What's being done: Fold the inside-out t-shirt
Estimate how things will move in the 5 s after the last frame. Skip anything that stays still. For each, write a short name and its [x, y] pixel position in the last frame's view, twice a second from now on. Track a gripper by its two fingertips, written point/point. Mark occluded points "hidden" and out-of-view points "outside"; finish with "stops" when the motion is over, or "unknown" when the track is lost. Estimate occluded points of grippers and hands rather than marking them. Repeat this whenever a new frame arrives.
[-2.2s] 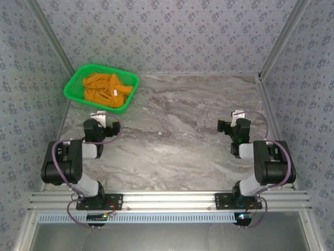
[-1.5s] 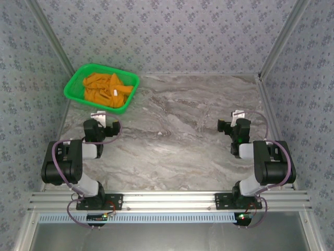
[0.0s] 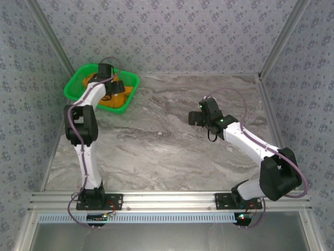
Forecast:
orange t-shirt: [106, 90] [140, 109] [174, 128] [181, 132] [181, 125] [184, 89] [196, 124] [196, 124] [196, 124] [192, 119] [188, 116]
robot's left gripper: [105, 92]/[120, 89] [117, 69]/[119, 69] [151, 105]/[164, 109] [143, 120]/[158, 121] [155, 123]/[155, 123] [144, 72]/[144, 72] [134, 138]/[148, 138] [155, 108]/[168, 108] [161, 94]/[174, 94] [169, 94]/[169, 94] [166, 67]/[166, 67]
robot's right gripper: [193, 117]/[212, 118] [199, 111]/[219, 113] [216, 110]/[235, 116] [194, 121]/[211, 124] [209, 138]/[209, 138] [240, 87]/[240, 87] [227, 140]/[237, 147] [236, 115]/[246, 122] [245, 106]/[253, 114] [247, 106]/[247, 106] [255, 85]/[262, 91]

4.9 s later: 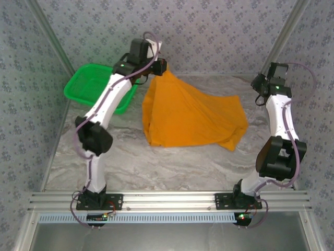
orange t-shirt: [188, 115] [188, 121] [187, 125] [187, 125] [187, 125] [187, 125] [187, 125] [184, 106] [190, 111] [198, 120] [197, 90]
robot's left gripper: [166, 66]/[166, 66] [158, 146]/[166, 151] [152, 137]/[165, 141] [166, 144]/[170, 146] [168, 144]/[168, 144] [167, 144]/[167, 144] [160, 140]/[160, 140] [145, 92]/[145, 92] [132, 91]/[132, 91] [139, 84]/[139, 84] [143, 27]/[143, 27]
robot's right gripper: [257, 83]/[262, 87] [233, 106]/[243, 110] [217, 93]/[226, 96] [207, 95]/[217, 98] [198, 99]/[207, 102] [195, 100]/[200, 102] [199, 104]/[199, 104] [223, 66]/[223, 66] [259, 78]/[259, 78] [248, 70]/[248, 70] [243, 42]/[244, 42]

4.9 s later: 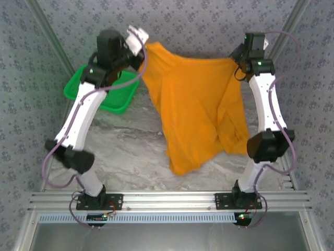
orange t-shirt: [197, 105] [195, 51] [180, 111] [176, 132] [178, 133] [182, 130] [182, 130] [182, 130] stops
robot's left gripper: [144, 46]/[144, 46] [144, 33]/[144, 33] [150, 161]/[154, 172] [149, 128]/[160, 134] [149, 135]/[161, 138] [158, 132]/[171, 134] [144, 129]/[157, 130] [143, 133]/[156, 133] [144, 137]/[157, 136] [145, 132]/[158, 131] [144, 136]/[157, 135]
robot's right gripper: [241, 54]/[241, 54] [254, 33]/[255, 33] [219, 147]/[226, 151] [216, 129]/[225, 136] [226, 132]/[230, 135] [234, 112]/[242, 120] [232, 151]/[238, 158] [245, 163]/[245, 163] [241, 167]/[247, 177] [236, 153]/[242, 159] [240, 157]/[241, 157]

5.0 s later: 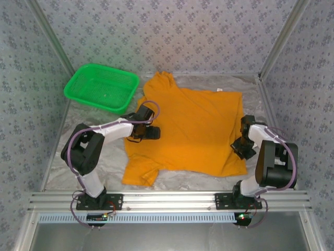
orange t-shirt: [184, 131] [190, 132] [193, 133] [194, 134] [194, 134] [193, 132] [189, 132] [187, 133] [187, 134] [190, 136] [192, 136]
robot's left gripper: [144, 136]/[157, 135] [152, 137]/[165, 141] [163, 169]/[164, 184] [159, 156]/[167, 167] [154, 131]/[168, 131] [163, 108]/[176, 107] [171, 100]/[184, 101] [155, 102]/[170, 102] [152, 109]/[165, 108] [177, 101]/[190, 102] [146, 84]/[162, 86]
robot's right gripper: [239, 157]/[239, 157] [248, 147]/[252, 154] [242, 165]/[246, 176] [242, 166]/[245, 174] [232, 118]/[239, 125] [231, 131]/[236, 137] [190, 150]/[197, 155] [211, 130]/[220, 137] [221, 150]/[227, 156] [214, 160]/[222, 166] [218, 131]/[227, 138]

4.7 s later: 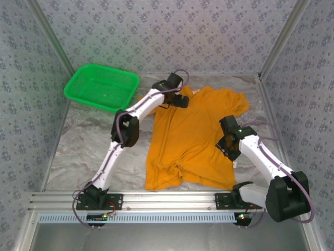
green plastic basket: [102, 88] [101, 88] [101, 88] [102, 87] [102, 88] [102, 90] [102, 90] [103, 95] [98, 98] [93, 98] [92, 96]
robot's left gripper: [170, 101]/[184, 104] [133, 90]/[148, 90] [131, 101]/[144, 105] [125, 98]/[135, 103] [132, 117]/[132, 117] [114, 106]/[124, 109] [101, 116]/[109, 109] [94, 116]/[96, 114] [67, 116]/[78, 114] [111, 94]/[121, 90] [114, 100]/[119, 99]
robot's right gripper: [221, 148]/[229, 156] [214, 124]/[223, 130] [207, 124]/[216, 130] [204, 124]/[214, 130] [202, 124]/[211, 129] [197, 123]/[206, 128] [192, 121]/[202, 125] [188, 124]/[198, 127] [187, 126]/[197, 129] [190, 128]/[199, 132] [191, 127]/[201, 130]

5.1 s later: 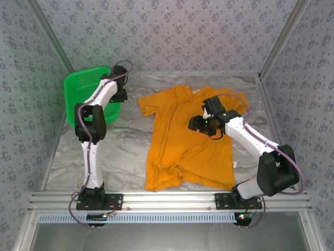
orange t-shirt: [192, 136] [192, 136] [192, 136] [191, 135] [187, 130] [182, 122] stops
green plastic basket: [91, 95] [75, 97] [83, 97] stops
robot's left gripper: [115, 101]/[118, 101] [97, 108]/[101, 108] [126, 94]/[134, 96] [158, 113]/[165, 115] [134, 101]/[140, 101] [141, 93]/[148, 94] [174, 141]/[178, 147] [184, 153]/[186, 161] [185, 156]/[185, 156] [188, 150]/[188, 150] [184, 139]/[186, 141]
robot's right gripper: [191, 127]/[201, 130] [191, 128]/[201, 131] [216, 139]/[225, 145] [216, 139]/[224, 145] [210, 124]/[217, 130] [213, 122]/[222, 129] [202, 154]/[210, 161] [209, 152]/[210, 153] [203, 151]/[210, 158] [202, 151]/[206, 156] [199, 142]/[206, 148]

